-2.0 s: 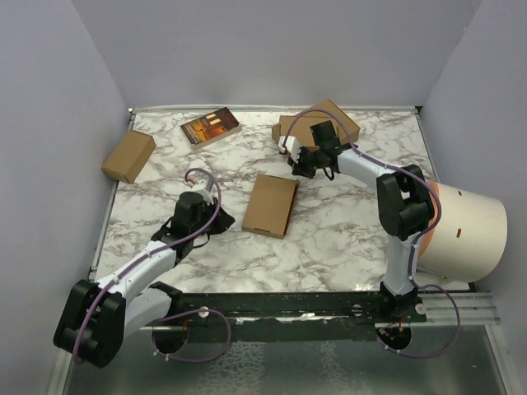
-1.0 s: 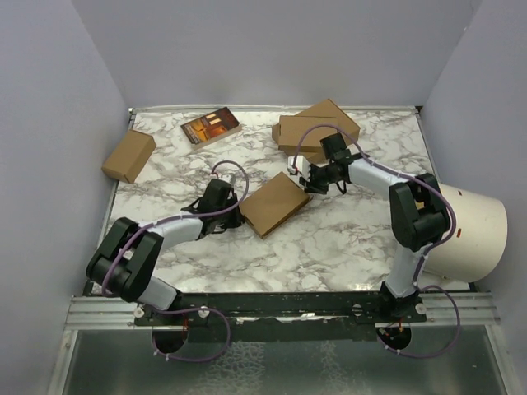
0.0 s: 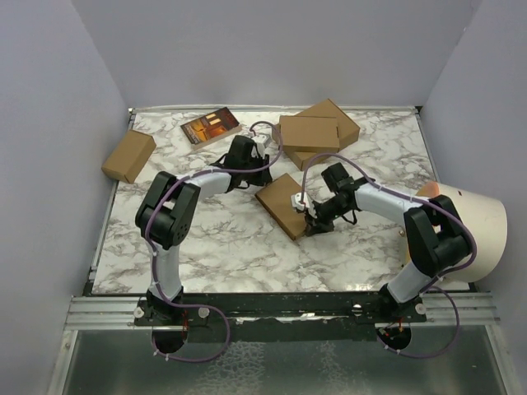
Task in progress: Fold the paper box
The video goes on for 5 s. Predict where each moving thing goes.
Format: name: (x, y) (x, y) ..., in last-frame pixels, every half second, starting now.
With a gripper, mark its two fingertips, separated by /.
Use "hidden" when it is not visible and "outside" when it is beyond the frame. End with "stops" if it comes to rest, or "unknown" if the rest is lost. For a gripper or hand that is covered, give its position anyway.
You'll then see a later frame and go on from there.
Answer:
robot's left gripper: (268, 179)/(271, 180) (247, 174)/(253, 176) (260, 220)/(266, 225) (266, 220)/(272, 221) (268, 226)/(274, 227) (267, 223)/(273, 224) (267, 231)/(271, 239) (276, 236)/(279, 247) (286, 245)/(288, 256) (292, 239)/(293, 249) (291, 241)/(292, 250)
robot's right gripper: (307, 234)/(307, 233) (306, 230)/(305, 223) (297, 212)/(295, 202) (292, 227)/(292, 223) stops

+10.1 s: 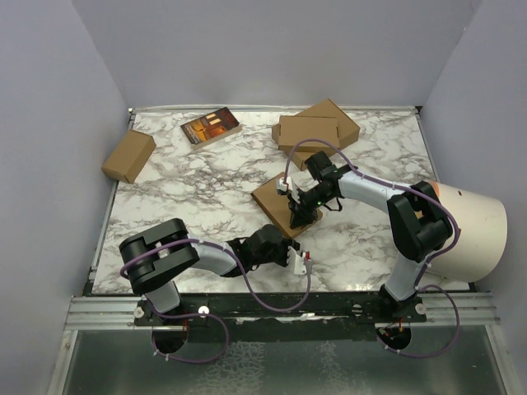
robot's left gripper: (295, 243)/(295, 246) (295, 242)/(294, 245) (294, 241)/(293, 244) (290, 244)/(290, 245) (289, 244)/(289, 244) (285, 243)/(285, 243) (283, 242)/(283, 242) (281, 241)/(281, 241) stops

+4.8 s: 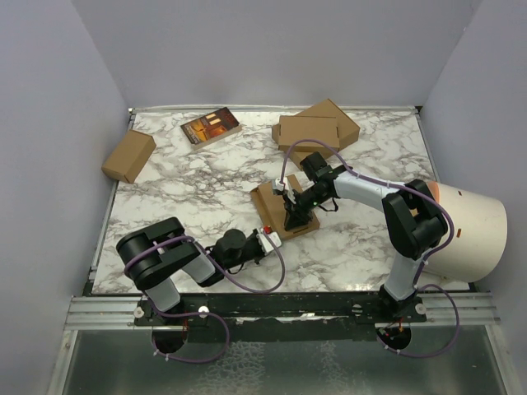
robot's left gripper: (279, 240)/(279, 240) (279, 240)/(279, 240) (281, 239)/(281, 239) (283, 237)/(283, 237) (282, 236)/(282, 236) (289, 222)/(289, 223) (281, 212)/(289, 221) (246, 219)/(265, 222) (253, 224)/(270, 213) (268, 226)/(280, 215) (272, 227)/(280, 220)

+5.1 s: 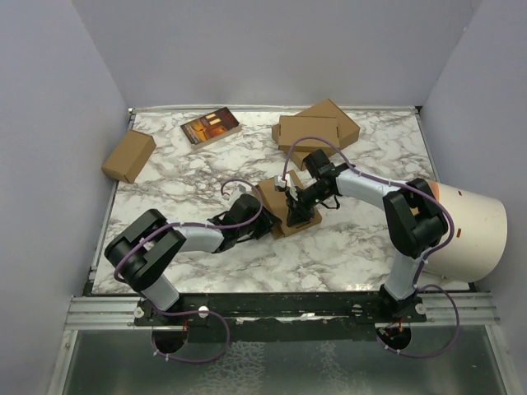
robot's left gripper: (274, 226)/(279, 221) (276, 224)/(280, 221) (258, 219)/(270, 210) (250, 200)/(262, 190) (257, 190)/(261, 187) (261, 190)/(261, 190) (256, 192)/(260, 189) (256, 193)/(264, 189) (259, 190)/(265, 186) (262, 191)/(263, 190) (261, 188)/(266, 186)
robot's right gripper: (288, 225)/(287, 222) (288, 225)/(287, 222) (288, 225)/(287, 222) (288, 225)/(287, 222) (288, 225)/(287, 222) (287, 226)/(287, 223) (287, 226)/(287, 222) (287, 226)/(287, 222) (287, 226)/(287, 222) (288, 227)/(287, 222) (290, 221)/(290, 210)

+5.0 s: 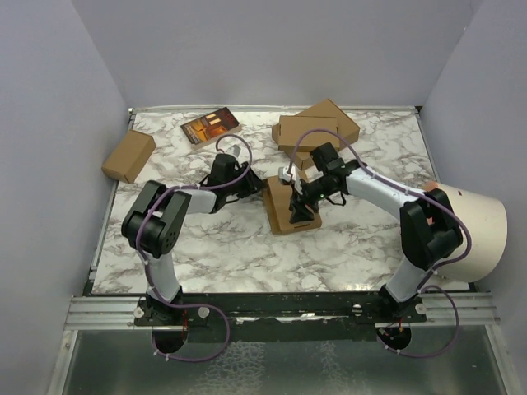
robot's left gripper: (261, 188)/(266, 185) (249, 187)/(261, 185) (244, 187)/(261, 182) (260, 190)/(275, 185) (268, 191)/(274, 189) (270, 187)/(275, 186) (259, 187)/(273, 184) (263, 176)/(271, 174) (267, 173)/(269, 172) (266, 172)/(271, 171) (254, 173)/(267, 172)
robot's right gripper: (290, 221)/(290, 210) (310, 189)/(318, 182) (311, 188)/(319, 188) (309, 195)/(314, 195) (309, 195)/(312, 195) (307, 195)/(310, 195) stops

